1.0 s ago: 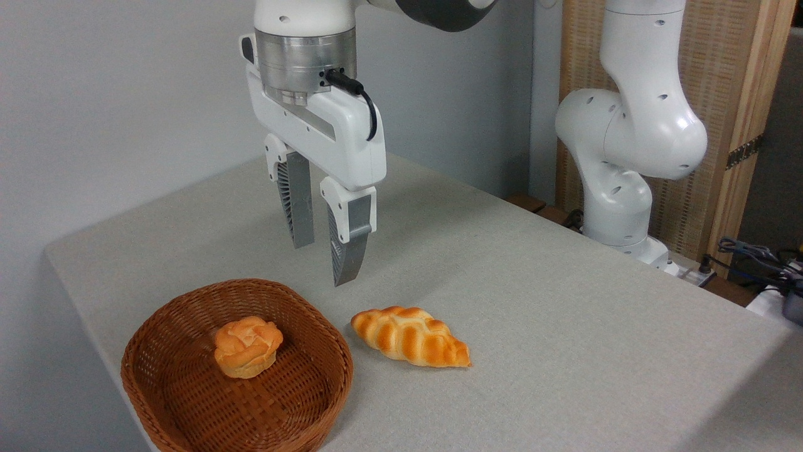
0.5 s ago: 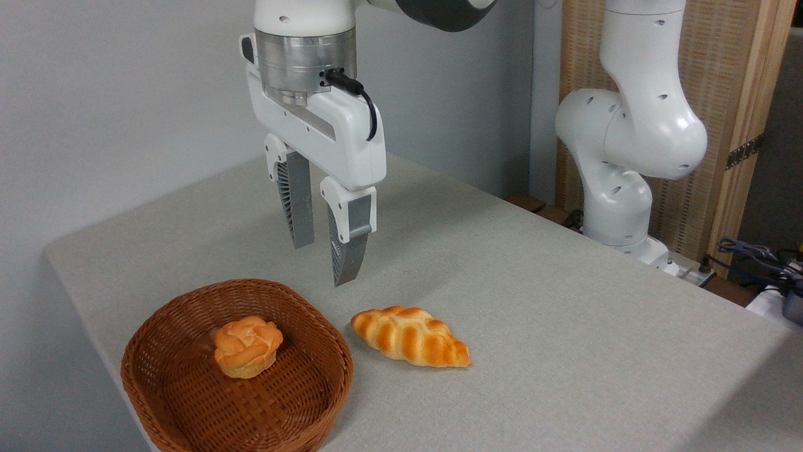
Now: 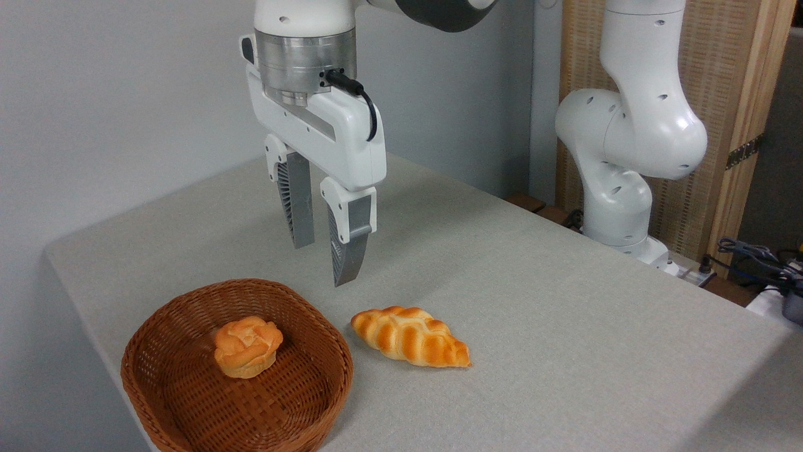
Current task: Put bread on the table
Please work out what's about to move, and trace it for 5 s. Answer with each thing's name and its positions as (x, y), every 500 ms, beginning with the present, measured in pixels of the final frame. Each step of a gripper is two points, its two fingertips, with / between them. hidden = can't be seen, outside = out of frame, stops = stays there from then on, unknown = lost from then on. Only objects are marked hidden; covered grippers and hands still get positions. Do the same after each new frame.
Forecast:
orange muffin-shaped bread: (247, 347) (247, 347) (247, 347) (247, 347) (247, 347) (247, 347) (248, 348) (247, 343) (245, 333) (243, 323) (263, 299)
robot gripper: (344, 282)/(304, 246) (336, 286)/(297, 248) (328, 289)/(290, 250) (304, 306)/(277, 267) (269, 332)/(259, 294) (250, 354)/(255, 315) (242, 373)/(253, 329) (242, 372)/(251, 347) (242, 357)/(248, 336) (241, 343)/(245, 326) (266, 314)/(265, 300)

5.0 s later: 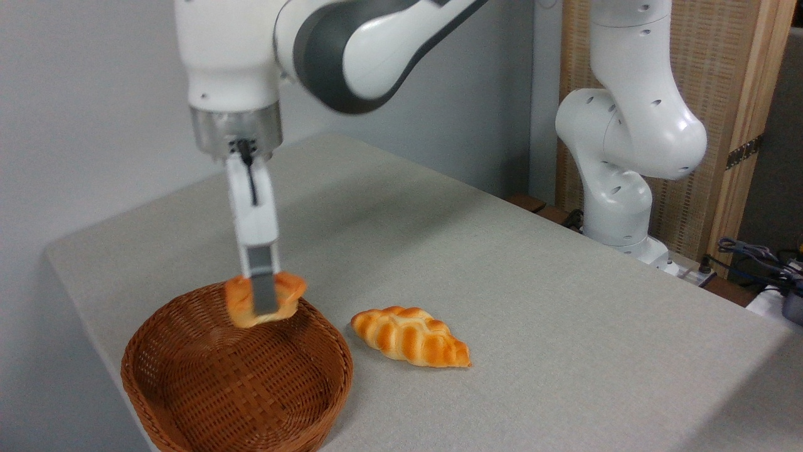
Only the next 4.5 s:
orange muffin-shaped bread: (263, 299) (329, 269) (360, 270) (365, 279) (349, 259) (358, 256) stops
robot gripper: (266, 314)/(265, 300) (338, 286)/(329, 279) (370, 289)/(360, 281) (375, 291)/(355, 267) (367, 293)/(344, 260) (341, 293)/(313, 257) (340, 293)/(299, 260) (338, 293)/(290, 261) stops

